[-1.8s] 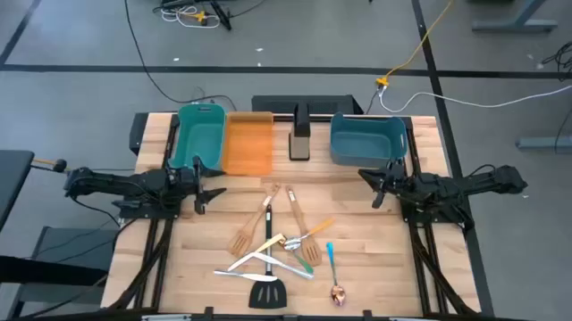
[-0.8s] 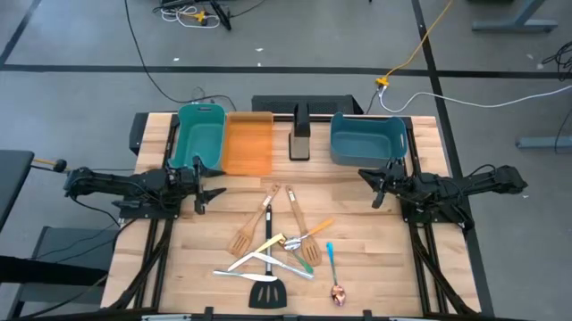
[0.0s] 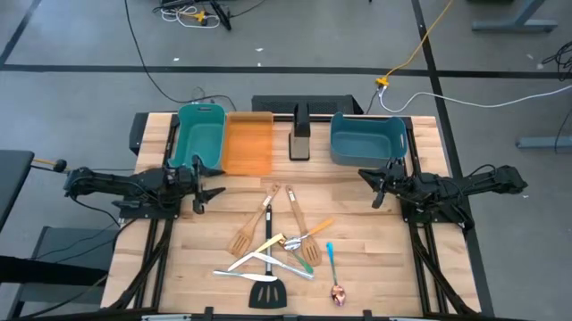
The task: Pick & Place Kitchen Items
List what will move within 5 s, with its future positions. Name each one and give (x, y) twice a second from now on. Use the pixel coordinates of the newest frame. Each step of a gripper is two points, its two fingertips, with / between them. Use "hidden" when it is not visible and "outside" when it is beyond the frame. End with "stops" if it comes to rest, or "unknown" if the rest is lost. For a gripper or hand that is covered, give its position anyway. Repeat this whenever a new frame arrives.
robot's right gripper: (358, 172)/(358, 171) (360, 169)/(360, 167) (370, 164)/(370, 163) (375, 166)/(374, 164) (320, 186)/(320, 184) (297, 224)/(297, 222) (283, 238)/(283, 236) (277, 245)/(276, 244) (273, 240)/(273, 238) (275, 237)/(274, 235) (276, 240)/(273, 232)

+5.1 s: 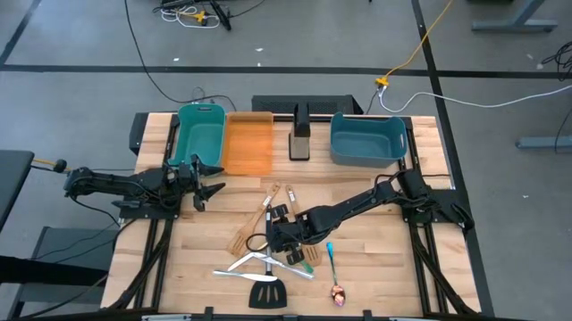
yellow-handled knife: (256, 251) (256, 251) (256, 251) (256, 251) (255, 249) (255, 248) (255, 247) (253, 231) (269, 205) (288, 176) (308, 147)
robot's right gripper: (276, 241)/(273, 232) (275, 246)/(271, 234) (274, 246)/(271, 234) (275, 244)/(271, 232) (275, 244)/(272, 235) (275, 241)/(274, 237) (275, 241)/(274, 236) (276, 226)/(275, 221) (287, 203)/(287, 197) (310, 176)/(311, 171) (337, 156)/(339, 151)

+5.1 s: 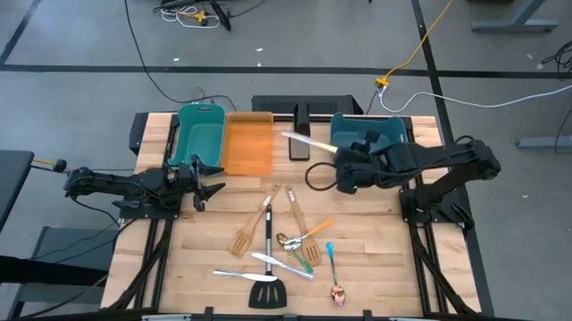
yellow-handled knife: (312, 142) (335, 135) (357, 128) (366, 128) (365, 131) (364, 135) (363, 135) (364, 145) stops
robot's right gripper: (341, 154)/(344, 148) (364, 143)/(367, 138) (386, 145)/(390, 141) (385, 145)/(389, 141) (382, 145)/(385, 141) (382, 147)/(385, 143) (382, 145)/(384, 141) (382, 145)/(387, 139) (376, 145)/(380, 140) (356, 152)/(359, 147) (338, 179)/(339, 173)

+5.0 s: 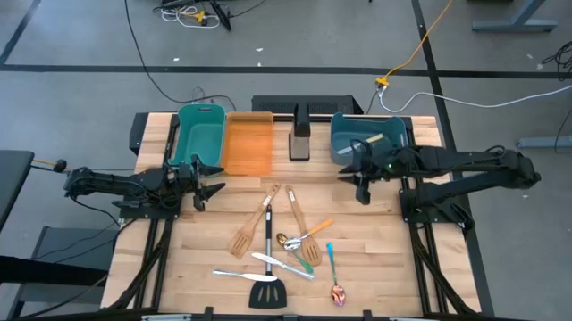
orange-handled spoon: (307, 235) (307, 235) (307, 235) (307, 235) (307, 235) (307, 235) (307, 232) (307, 230) (307, 227) (295, 220) (277, 202)
robot's right gripper: (338, 179)/(339, 173) (322, 211)/(321, 205) (316, 226)/(316, 218) (317, 234)/(315, 224) (317, 235)/(316, 225) (318, 234)/(316, 224) (319, 233)/(318, 223) (319, 229)/(319, 225) (320, 227)/(320, 223) (309, 219)/(309, 215) (293, 204)/(293, 199)

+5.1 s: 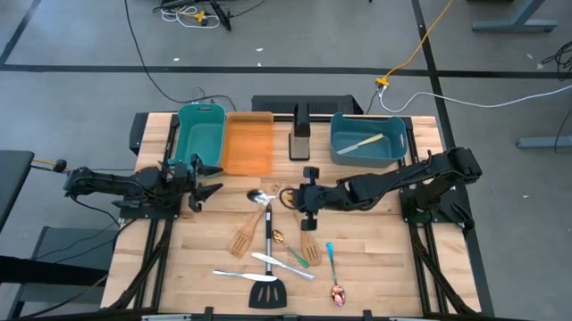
orange-handled spoon: (273, 198) (261, 177) (258, 167) (258, 167) (260, 165) (261, 163) (263, 160) (246, 150) (229, 139) (217, 131) (222, 128)
robot's left gripper: (224, 170)/(224, 185) (219, 164)/(218, 179) (232, 160)/(233, 176) (262, 158)/(265, 176) (273, 160)/(275, 169) (274, 164)/(275, 167) (274, 155)/(275, 158) (267, 142)/(268, 144) (257, 123)/(258, 125) (246, 117)/(248, 118) (247, 121)/(249, 122)
robot's right gripper: (288, 199)/(289, 195) (271, 181)/(272, 177) (266, 174)/(267, 169) (264, 172)/(265, 168) (264, 173)/(265, 169) (264, 173)/(266, 166) (268, 164)/(271, 156) (276, 154)/(281, 146) (281, 157)/(284, 151) (282, 162)/(285, 156) (281, 166)/(284, 159)

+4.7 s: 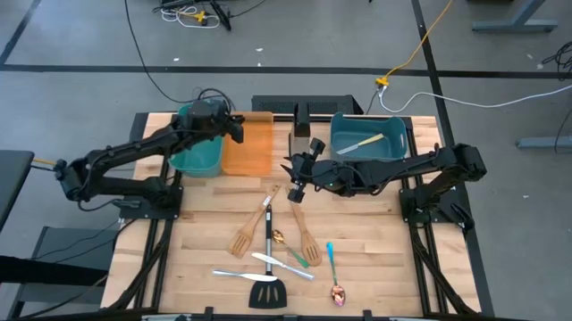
orange-handled spoon: (214, 128) (227, 128) (234, 136) (236, 143) (240, 147) (245, 152) stops
robot's left gripper: (243, 118)/(245, 119) (248, 126)/(250, 127) (249, 139)/(251, 140) (249, 142)/(251, 143) (249, 142)/(252, 143) (252, 140)/(255, 142) (266, 148)/(267, 151) (273, 174)/(274, 178) (273, 185)/(274, 189) (273, 188)/(274, 192) (272, 193)/(273, 197)
robot's right gripper: (281, 164)/(284, 157) (281, 168)/(284, 162) (282, 171)/(284, 165) (281, 173)/(284, 166) (281, 173)/(284, 167) (284, 176)/(286, 169) (289, 195)/(290, 189) (293, 222)/(293, 215) (299, 250)/(298, 243) (294, 269)/(293, 263) (291, 272)/(291, 266)

